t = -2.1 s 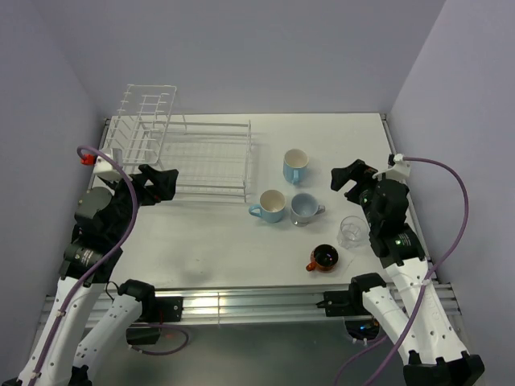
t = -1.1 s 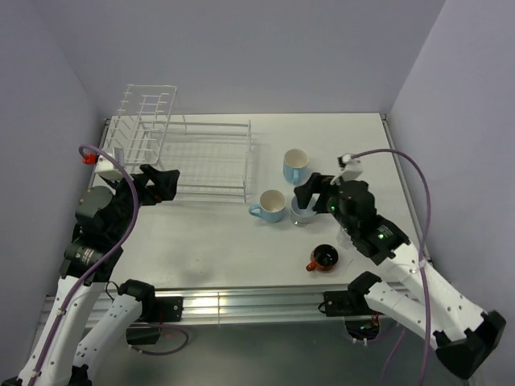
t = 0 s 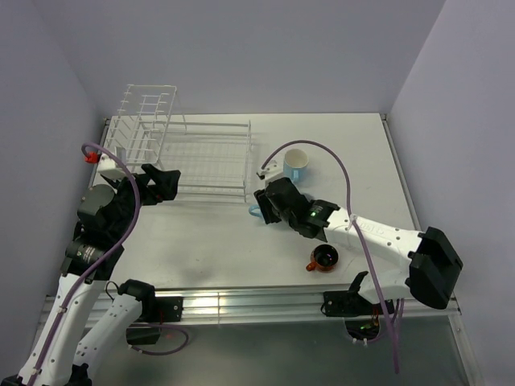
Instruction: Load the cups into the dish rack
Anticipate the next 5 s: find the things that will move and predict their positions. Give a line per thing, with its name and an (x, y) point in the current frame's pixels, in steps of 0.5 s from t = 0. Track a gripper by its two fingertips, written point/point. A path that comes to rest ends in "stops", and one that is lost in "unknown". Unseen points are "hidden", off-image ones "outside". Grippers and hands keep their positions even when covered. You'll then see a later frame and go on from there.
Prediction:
plain light blue mug: (270, 207) (270, 207) (270, 207) (270, 207) (270, 207) (267, 201) (252, 175) (239, 155) (235, 153) stops
robot's left gripper: (150, 174)/(178, 170) (150, 174)/(178, 170) (151, 174)/(178, 170) (151, 174)/(179, 170) (151, 174)/(179, 170) (154, 174)/(181, 170) (173, 151)/(196, 151) (196, 146)/(211, 157) (207, 150)/(217, 169) (223, 154)/(233, 173) (225, 151)/(238, 169)
robot's right gripper: (262, 209)/(274, 202) (259, 213)/(270, 206) (259, 212)/(266, 207) (258, 213)/(265, 208) (261, 213)/(261, 213) (261, 206)/(262, 206) (252, 172)/(252, 172) (244, 145)/(244, 145) (243, 139)/(242, 139) stops

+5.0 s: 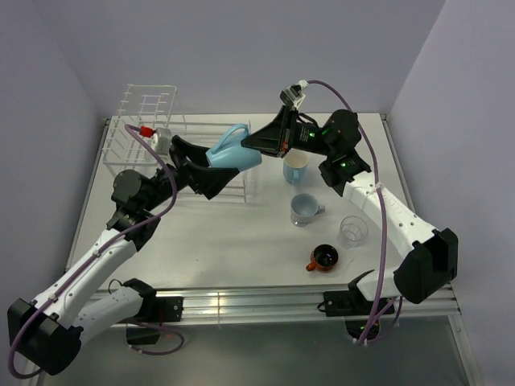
plain light blue mug: (233, 152) (236, 152) (236, 156) (234, 157) (228, 147) (225, 120) (220, 131) (204, 142) (199, 148) stops
robot's left gripper: (225, 151)/(238, 168) (228, 151)/(239, 166) (226, 156)/(238, 169) (223, 158)/(237, 169) (214, 152)/(232, 156) (208, 124)/(233, 120) (209, 135)/(233, 133) (190, 142)/(213, 138) (187, 148)/(208, 142) stops
robot's right gripper: (241, 142)/(241, 142) (242, 141)/(242, 142) (244, 142)/(247, 147) (250, 140)/(256, 145) (263, 141)/(273, 145) (278, 145)/(292, 149) (280, 151)/(295, 154) (280, 156)/(295, 160) stops

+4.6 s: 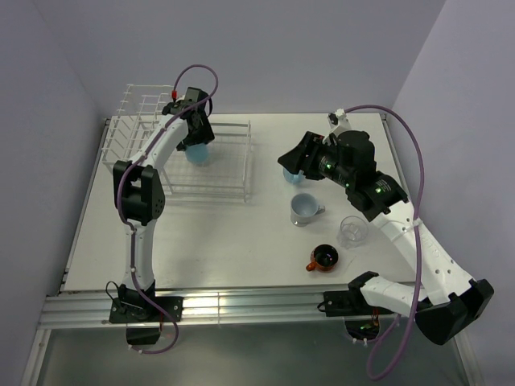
light blue faceted mug with lettering: (295, 166) (295, 166) (295, 166) (295, 166) (295, 166) (295, 166) (295, 167) (295, 168) (292, 168) (289, 168) (281, 171)
robot's left gripper: (185, 150)/(205, 143) (187, 151)/(210, 144) (189, 154)/(213, 147) (188, 160)/(213, 153) (202, 160)/(227, 154) (202, 149)/(230, 141) (194, 154)/(223, 147) (197, 157)/(225, 150) (205, 153)/(232, 146) (225, 147)/(241, 142) (254, 154)/(261, 158)
robot's right gripper: (280, 159)/(295, 162) (280, 159)/(295, 162) (281, 159)/(296, 162) (284, 160)/(300, 163) (292, 160)/(309, 163) (286, 160)/(301, 161) (279, 158)/(292, 159) (287, 165)/(287, 165) (289, 151)/(290, 151) (291, 156)/(292, 156) (281, 164)/(282, 164)

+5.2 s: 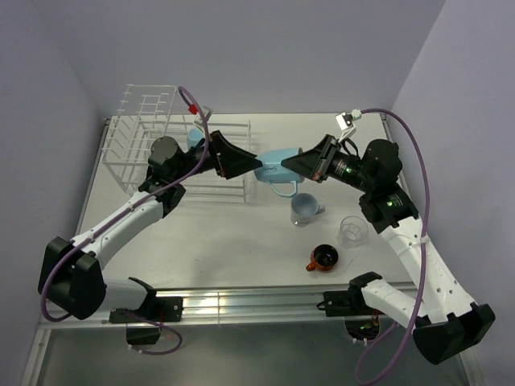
light blue faceted mug with lettering: (279, 169) (276, 166) (277, 166) (278, 167) (280, 168) (276, 160) (259, 133) (227, 130) (219, 139) (218, 142) (214, 142)
robot's left gripper: (257, 157)/(261, 163) (266, 163)/(268, 171) (270, 164)/(270, 171) (274, 166)/(274, 171) (277, 167)/(277, 172) (273, 169)/(279, 171) (243, 137)/(262, 136) (211, 129)/(235, 127) (206, 137)/(228, 137) (206, 141)/(228, 142) (202, 140)/(224, 140)
robot's right gripper: (283, 160)/(283, 161) (283, 158)/(284, 158) (285, 159)/(285, 159) (285, 160)/(285, 160) (289, 161)/(289, 161) (295, 156)/(302, 158) (315, 156)/(327, 161) (317, 159)/(331, 165) (315, 162)/(329, 167) stops

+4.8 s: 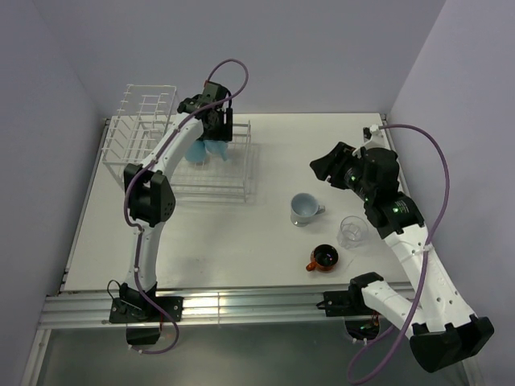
robot's left gripper: (203, 140)/(225, 141) (201, 140)/(222, 140) (198, 141)/(219, 141) (198, 141)/(219, 141) (198, 141)/(220, 141) (199, 140)/(221, 140) (200, 140)/(221, 140) (200, 140)/(222, 139) (199, 141)/(222, 141) (198, 138)/(223, 138) (199, 126)/(225, 125)

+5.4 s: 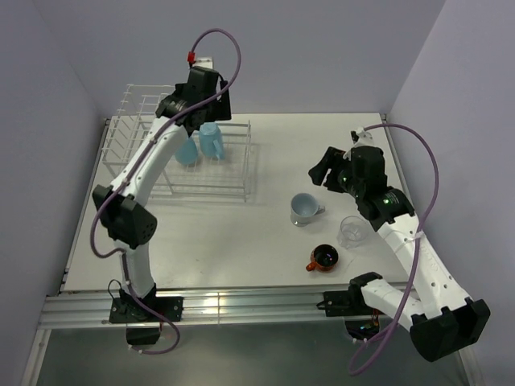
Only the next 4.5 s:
grey footed mug: (305, 209) (305, 209) (305, 209) (305, 209) (304, 200) (298, 180) (285, 180) (279, 176) (277, 172) (276, 171)
robot's left gripper: (194, 114)/(223, 112) (197, 147)/(228, 147) (194, 152)/(225, 151) (197, 156)/(227, 155) (199, 158)/(228, 157) (216, 153)/(241, 152) (246, 159)/(259, 162) (265, 166)/(274, 175) (268, 171)/(278, 182) (268, 173)/(279, 184)
robot's right gripper: (310, 172)/(327, 176) (290, 196)/(307, 196) (288, 202)/(302, 202) (288, 209)/(298, 208) (294, 208)/(296, 208) (294, 174)/(296, 174) (280, 175)/(281, 176) (278, 170)/(278, 170) (278, 166)/(279, 167) (278, 164)/(278, 164)

